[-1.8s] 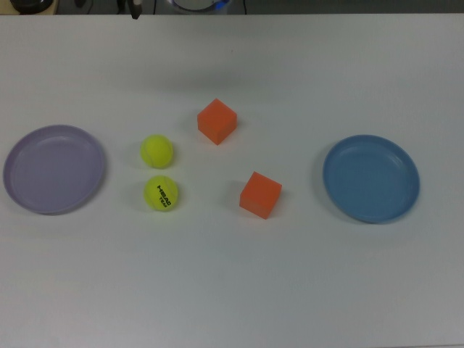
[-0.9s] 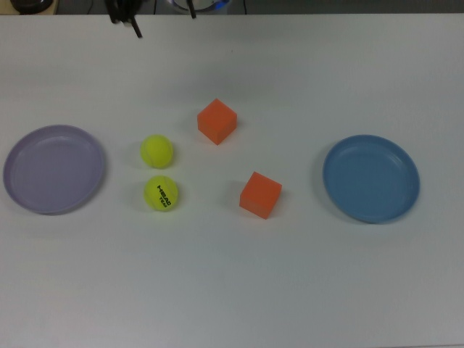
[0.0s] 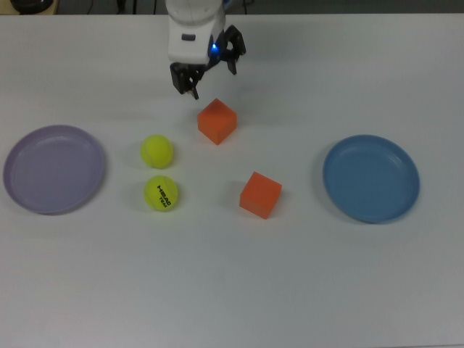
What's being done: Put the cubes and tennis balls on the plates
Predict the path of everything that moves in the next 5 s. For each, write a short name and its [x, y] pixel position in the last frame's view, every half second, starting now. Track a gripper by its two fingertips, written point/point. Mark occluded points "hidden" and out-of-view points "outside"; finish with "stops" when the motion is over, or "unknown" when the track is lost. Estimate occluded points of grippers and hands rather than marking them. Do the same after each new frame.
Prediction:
orange cube: [217, 121] [217, 121] [217, 121] [219, 122] [230, 116] [273, 109] [334, 123] [363, 147] [368, 158] [369, 164] [368, 167]
gripper: [196, 95]/[231, 73] [197, 117]/[229, 94] [195, 129]/[225, 106] [206, 131]/[226, 114] [209, 126]/[232, 110] [255, 111]/[287, 99] [318, 125]/[351, 120] [351, 147]/[382, 142] [349, 161]/[379, 157] [352, 161]/[381, 157] [353, 164]/[400, 166]

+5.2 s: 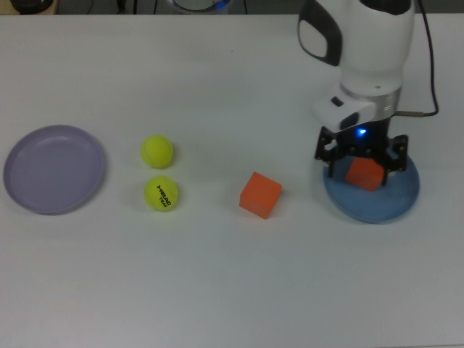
orange cube: [260, 195] [260, 195] [260, 195] [260, 195] [260, 195] [260, 195] [273, 196] [338, 166] [374, 149] [371, 152] [368, 154]
gripper: [334, 175]/[383, 182] [278, 181]/[323, 200] [246, 177]/[287, 200] [240, 172]/[279, 192] [240, 179]/[280, 195] [239, 186]/[279, 200] [254, 194]/[282, 203] [323, 159]/[357, 162] [362, 143]/[395, 143] [353, 150]/[385, 151] [349, 148]/[394, 148]

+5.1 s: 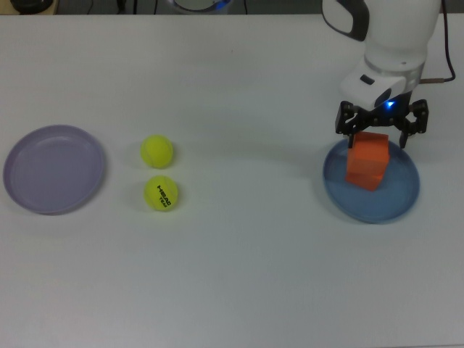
plain yellow tennis ball: [157, 152] [157, 152] [157, 152] [157, 152] [157, 152] [157, 152] [157, 152] [146, 154] [118, 160] [86, 167] [82, 169]
gripper: [351, 146]/[399, 146] [330, 113]/[382, 117] [209, 95]/[257, 103] [157, 104]/[202, 110] [136, 121]/[178, 128] [129, 141]/[169, 149] [136, 148]/[174, 155] [142, 153]/[170, 159] [74, 144]/[99, 155] [72, 163]/[96, 176] [57, 156]/[93, 172]

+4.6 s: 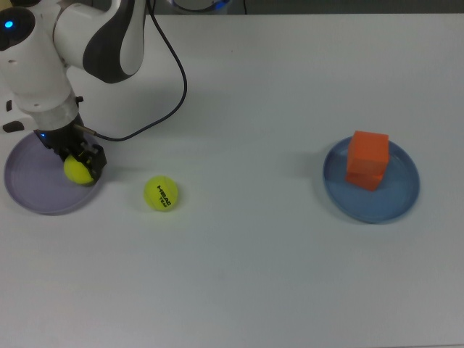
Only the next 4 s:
yellow tennis ball with HEAD logo: [161, 193] [161, 193] [161, 193] [161, 193] [161, 193] [132, 184] [95, 173] [42, 160] [46, 168]
gripper: [71, 163]/[95, 176] [60, 153]/[96, 169] [118, 166]/[159, 176] [139, 176]/[179, 185] [140, 184]/[178, 193] [144, 190]/[172, 197] [79, 168]/[107, 178] [35, 153]/[58, 167] [31, 142]/[63, 161]

